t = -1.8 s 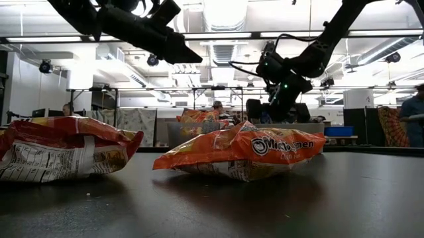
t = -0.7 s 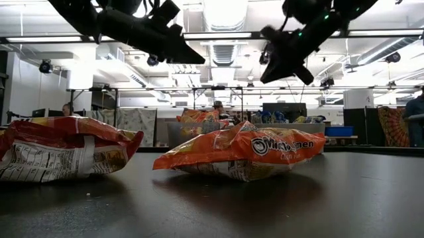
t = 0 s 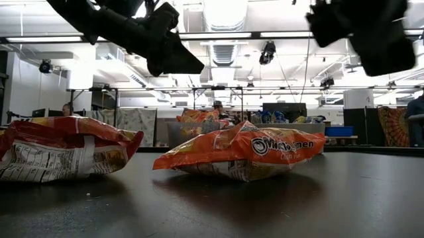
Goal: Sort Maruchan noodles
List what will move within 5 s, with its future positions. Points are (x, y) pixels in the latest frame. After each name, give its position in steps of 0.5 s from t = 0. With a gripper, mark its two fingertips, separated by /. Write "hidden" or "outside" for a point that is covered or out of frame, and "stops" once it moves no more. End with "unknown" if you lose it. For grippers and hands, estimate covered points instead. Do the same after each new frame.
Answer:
red and yellow roast beef noodle packet: hidden hidden hidden (310, 141) (292, 140) (287, 139) (287, 139) (285, 132) (280, 107) (260, 94) (250, 90)
left gripper: (201, 73)/(204, 65) (201, 70)/(205, 62) (201, 67)/(205, 58) (206, 68)/(210, 59) (216, 77)/(220, 69) (220, 77)/(226, 67) (222, 73)/(228, 64) (224, 68)/(230, 59) (228, 57)/(232, 47) (229, 49)/(235, 36) (231, 69)/(239, 54)
right gripper: (368, 75)/(412, 67) outside outside (307, 102)/(310, 105) (294, 90)/(298, 94) (290, 93)/(298, 100) (290, 115)/(310, 133) (293, 125)/(309, 139) (292, 98)/(293, 105) (269, 79)/(268, 86) (258, 71)/(257, 78)

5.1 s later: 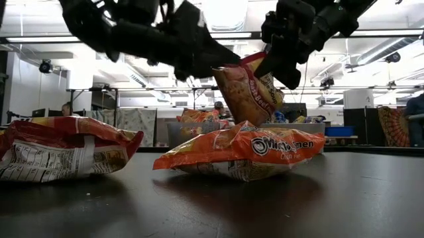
red and yellow roast beef noodle packet: (249, 90) (252, 89) (250, 89) (206, 91) (152, 77) (116, 88) (91, 104) (91, 113) (91, 122) (92, 131) (92, 128)
left gripper: (232, 74)/(240, 59) (239, 78)/(243, 70) (240, 78)/(241, 74) (202, 74)/(203, 71) (149, 63)/(152, 61) (114, 74)/(118, 72) (90, 90)/(94, 89) (88, 100)/(93, 99) (86, 110)/(91, 109) (84, 119)/(89, 118) (85, 116)/(91, 115)
right gripper: (256, 70)/(255, 77) (256, 70)/(255, 77) (254, 65)/(262, 74) (255, 35)/(259, 51) (251, 34)/(254, 48) (248, 32)/(251, 45) (246, 29)/(249, 41) stops

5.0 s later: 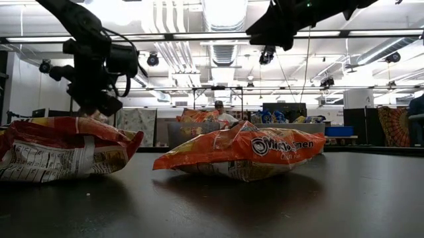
left gripper: (85, 116)/(91, 115) (88, 104)/(94, 104) (92, 123)/(98, 122) (95, 124)/(100, 124) (99, 120)/(103, 119) (114, 106)/(117, 105) (127, 96)/(129, 95) (142, 96)/(145, 93) (166, 102)/(170, 99) (191, 108)/(195, 104) (201, 121)/(206, 117)
right gripper: (246, 32)/(249, 42) (247, 36)/(251, 45) (247, 36)/(251, 45) (247, 36)/(251, 45) (247, 36)/(251, 45) (245, 41)/(248, 57) (250, 54)/(266, 68) (264, 77)/(296, 84) (274, 99)/(293, 104) (283, 122)/(290, 124) (273, 117)/(285, 126)

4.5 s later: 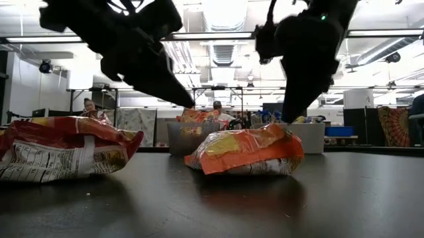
orange Maruchan noodle packet: (246, 151) (248, 152) (250, 152) (252, 153) (249, 150) (247, 149) (246, 147) (245, 139) (228, 102) (211, 69) (203, 68)
left gripper: (191, 108)/(195, 104) (201, 121)/(206, 117) (212, 134)/(217, 129) (222, 147)/(228, 141) (216, 152)/(223, 146) (214, 154)/(221, 148) (213, 154)/(221, 148) (209, 139)/(215, 134) (185, 78)/(189, 74) (162, 52)/(164, 47) (152, 40)/(154, 36)
right gripper: (283, 122)/(290, 124) (273, 117)/(285, 126) (263, 112)/(280, 127) (253, 108)/(275, 129) (248, 110)/(274, 130) (232, 117)/(269, 136) (225, 129)/(258, 143) (226, 121)/(248, 131) (217, 82)/(228, 87) (210, 53)/(217, 55) (203, 56)/(208, 58)

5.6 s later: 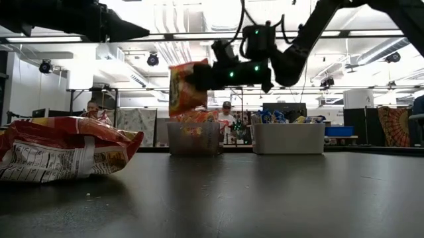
orange Maruchan noodle packet: (189, 88) (190, 103) (187, 114) (186, 118) (186, 118) (186, 118) (193, 123) (196, 126) stops
left gripper: (148, 35)/(150, 31) (145, 30)/(147, 26) (144, 29)/(146, 25) (145, 30)/(147, 26) (146, 29)/(148, 25) (146, 30)/(148, 26) (146, 30)/(148, 26) (146, 35)/(147, 31) (143, 60)/(145, 57) (124, 86)/(127, 83) (94, 111)/(99, 110)
right gripper: (185, 79)/(190, 80) (186, 96)/(191, 98) (187, 101)/(198, 106) (193, 92)/(202, 95) (187, 75)/(191, 77) (186, 96)/(189, 97) (196, 112)/(199, 113) (202, 113)/(205, 115) (216, 85)/(219, 87) (232, 60)/(235, 62) (248, 38)/(251, 41)

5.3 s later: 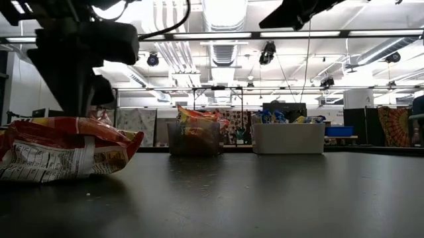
dark red noodle packet with white label: (65, 149) (63, 151) (61, 153) (107, 151) (135, 148) (135, 148) (134, 148) (138, 140) (144, 130) (143, 106) (126, 104)
left gripper: (76, 127)/(82, 126) (71, 135)/(80, 133) (67, 143)/(79, 141) (105, 131)/(113, 129) (139, 119)/(145, 115) (129, 133)/(140, 125) (120, 145)/(136, 135) (129, 133)/(141, 125) (142, 115)/(148, 110) (144, 92)/(149, 89) (121, 95)/(130, 91)
right gripper: (258, 24)/(261, 28) (258, 29)/(261, 32) (258, 33)/(260, 36) (259, 35)/(261, 38) (260, 37)/(262, 41) (260, 38)/(262, 42) (260, 38)/(262, 42) (256, 42)/(258, 46) (250, 48)/(252, 51) (229, 110)/(232, 112) (233, 93)/(235, 96)

